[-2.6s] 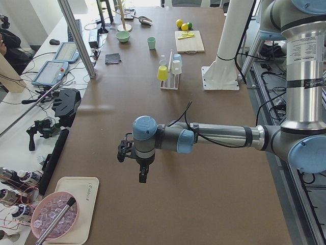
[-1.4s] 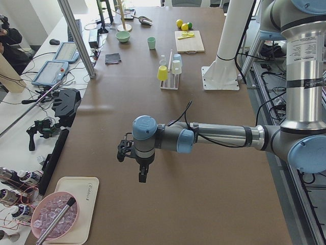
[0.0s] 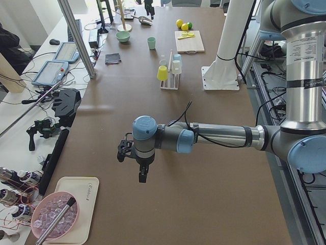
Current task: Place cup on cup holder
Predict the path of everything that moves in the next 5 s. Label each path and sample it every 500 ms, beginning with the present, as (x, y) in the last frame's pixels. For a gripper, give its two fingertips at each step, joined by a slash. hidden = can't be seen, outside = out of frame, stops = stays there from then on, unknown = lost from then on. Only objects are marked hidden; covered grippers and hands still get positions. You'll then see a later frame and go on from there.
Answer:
robot's left gripper: (144, 180)/(147, 162) (144, 180)/(147, 162) (144, 180)/(147, 162) (144, 180)/(147, 162) (143, 179)/(146, 161) (139, 174)/(143, 157) (129, 153)/(133, 137) (131, 144)/(135, 129) (135, 132)/(139, 120) (137, 133)/(142, 122) (143, 139)/(148, 128)
robot's right gripper: (153, 20)/(149, 16) (152, 27)/(147, 23) (152, 32)/(146, 28) (150, 40)/(144, 35) (149, 43)/(143, 39) (149, 45)/(143, 40) (152, 45)/(144, 41) (155, 45)/(147, 42) (156, 46)/(148, 43) stops

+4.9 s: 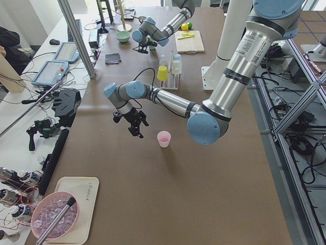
pink cup: (164, 139) (164, 139) (164, 139) (164, 139) (164, 139) (164, 139) (164, 139) (164, 139) (163, 138) (161, 134) (159, 131)
green cup: (151, 43) (151, 43) (151, 43) (151, 43) (151, 43) (151, 43) (151, 43) hidden hidden hidden (147, 26)
robot's left gripper: (143, 138)/(148, 127) (145, 142)/(151, 131) (149, 144)/(153, 133) (154, 145)/(158, 133) (159, 145)/(162, 134) (161, 146)/(165, 135) (162, 147)/(166, 136) (163, 148)/(167, 136) (164, 148)/(167, 137) (166, 146)/(168, 138) (161, 142)/(164, 134)
robot's right gripper: (156, 46)/(147, 44) (158, 46)/(149, 45) (158, 46)/(149, 44) (158, 45)/(150, 44) (159, 45)/(150, 44) (159, 44)/(151, 43) (159, 44)/(151, 43) (157, 41)/(150, 41) (153, 37)/(147, 36) (150, 30)/(143, 29) (151, 30)/(145, 28)

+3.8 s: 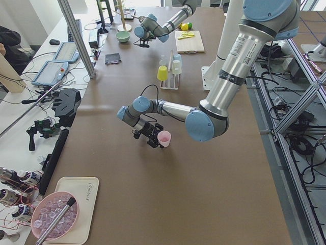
pink cup: (164, 139) (162, 135) (160, 132) (156, 128) (149, 122) (136, 116) (122, 109) (127, 97) (138, 83) hidden hidden
green cup: hidden hidden hidden (147, 25) (148, 23) (150, 25) (153, 27) (155, 27) (157, 26) (156, 27) (155, 29)
robot's left gripper: (163, 148)/(167, 136) (165, 147)/(168, 138) (164, 144)/(167, 136) (156, 137)/(159, 128) (147, 130)/(153, 123) (124, 130)/(133, 125) (111, 115)/(120, 113) (116, 94)/(124, 92) (128, 79)/(136, 76) (141, 66)/(149, 62) (156, 48)/(164, 45)
robot's right gripper: (154, 39)/(148, 38) (151, 33)/(144, 31) (151, 29)/(144, 28) (153, 30)/(146, 29) (154, 27)/(147, 26) (155, 26)/(148, 25) (158, 31)/(151, 30) (162, 31)/(154, 30) (162, 32)/(154, 31) (157, 31)/(150, 30) (156, 31)/(149, 31)

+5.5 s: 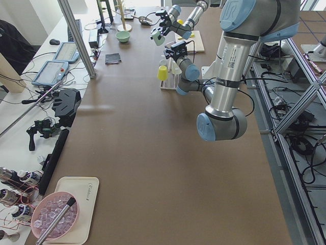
green cup: (158, 38) (159, 42) (159, 47) (161, 51) (162, 55) (163, 60) stops
robot's left gripper: (165, 47)/(174, 43) (168, 49)/(176, 46) (169, 53)/(177, 50) (169, 55)/(178, 52) (169, 56)/(177, 53) (169, 58)/(177, 54) (169, 59)/(177, 56) (169, 62)/(177, 59) (169, 64)/(179, 60) (168, 61)/(180, 57) (157, 64)/(169, 61)
robot's right gripper: (158, 39)/(151, 39) (153, 46)/(147, 45) (157, 50)/(151, 49) (161, 53)/(154, 52) (163, 55)/(156, 53) (164, 54)/(155, 52) (165, 54)/(155, 52) (164, 53)/(154, 51) (161, 49)/(151, 47) (161, 46)/(152, 43) (161, 44)/(154, 40)

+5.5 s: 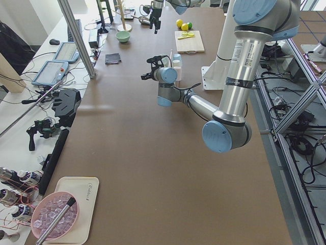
robot's left gripper: (143, 77)/(155, 73) (133, 93)/(144, 87) (131, 117)/(140, 108) (137, 145)/(141, 132) (156, 177)/(157, 159) (165, 186)/(163, 167) (159, 184)/(157, 165) (155, 190)/(154, 170) (151, 187)/(151, 167) stops
robot's right gripper: (156, 34)/(151, 30) (155, 22)/(154, 17) (162, 12)/(163, 8) (170, 7)/(170, 3) stops

